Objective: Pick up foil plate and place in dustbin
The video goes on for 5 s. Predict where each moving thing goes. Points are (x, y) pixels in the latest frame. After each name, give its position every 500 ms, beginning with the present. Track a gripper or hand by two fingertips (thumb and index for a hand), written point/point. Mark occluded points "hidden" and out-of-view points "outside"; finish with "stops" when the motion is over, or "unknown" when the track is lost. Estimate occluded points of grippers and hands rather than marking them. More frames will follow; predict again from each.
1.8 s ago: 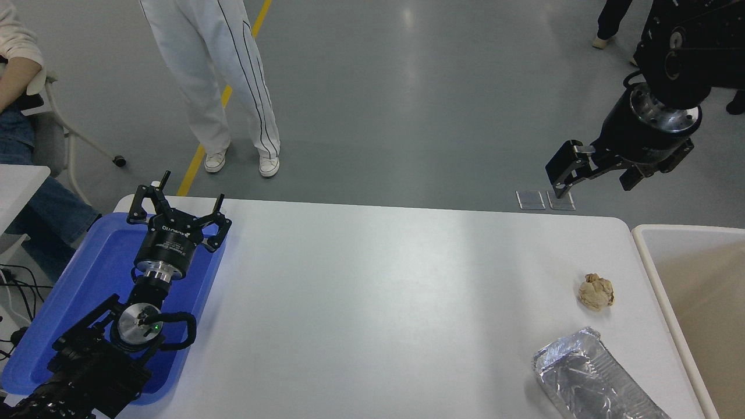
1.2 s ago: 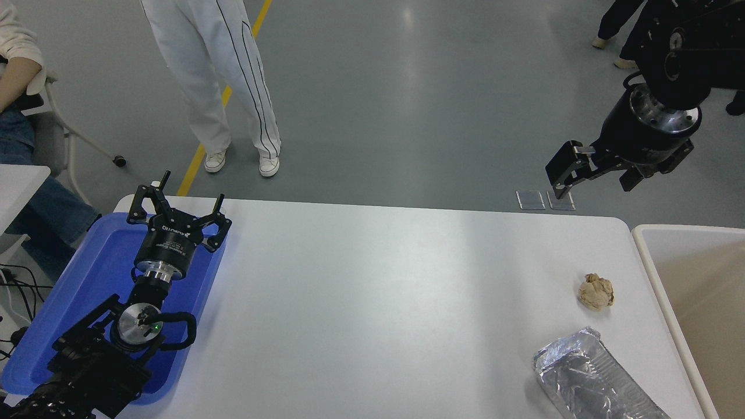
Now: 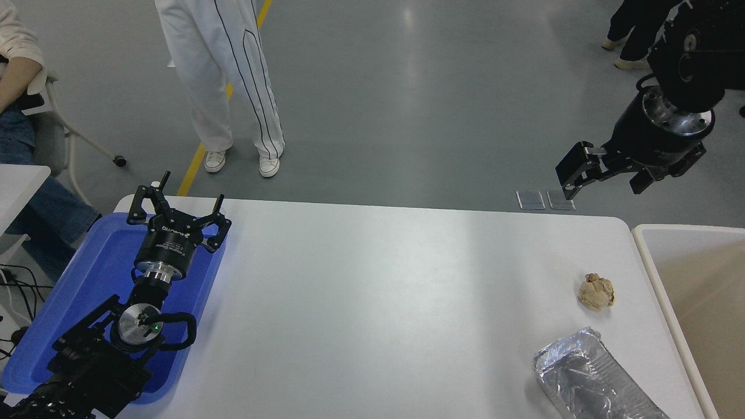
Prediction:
foil tray: (603, 392) (603, 392) (603, 392) (603, 392) (603, 392) (603, 392) (602, 387) (599, 379) (600, 377) (663, 339) (677, 258)
left hand: outside outside outside outside (1, 113)/(13, 123) (1, 106)/(9, 113) outside outside (1, 77)/(8, 79) outside outside
robot's right gripper: (554, 213)/(615, 207) (580, 252)/(638, 246) (624, 331)/(682, 327) (631, 370)/(683, 360) (605, 380)/(649, 369) (608, 397)/(646, 388) (616, 403)/(638, 398) (625, 407)/(625, 407) (627, 407)/(627, 407) (684, 368)/(684, 368) (724, 302)/(724, 302)

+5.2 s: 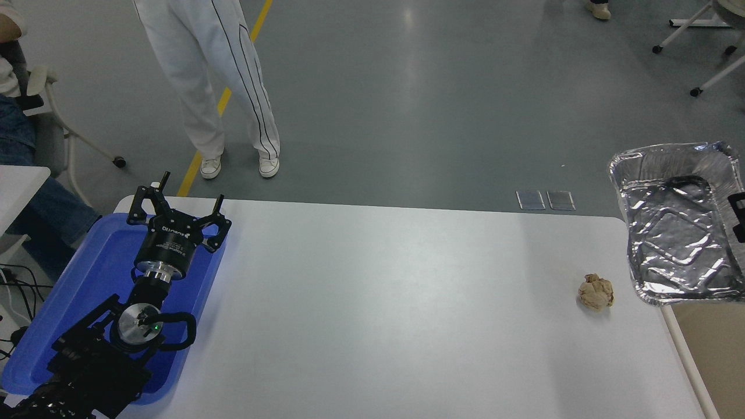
foil tray: (683, 223) (702, 192) (743, 221) hidden hidden (744, 333) (741, 313) (740, 307) (738, 309) (714, 348) (699, 377)
robot's right gripper: (729, 260)/(729, 260) outside outside outside outside outside outside outside outside outside outside

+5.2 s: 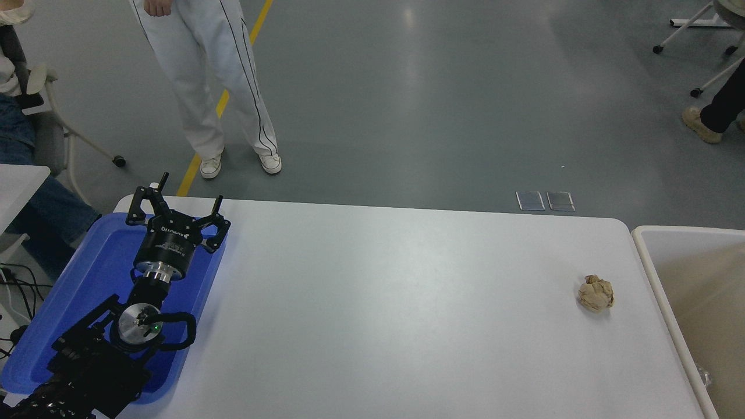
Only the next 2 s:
robot's right gripper: outside outside outside (739, 317)/outside (719, 265)/outside

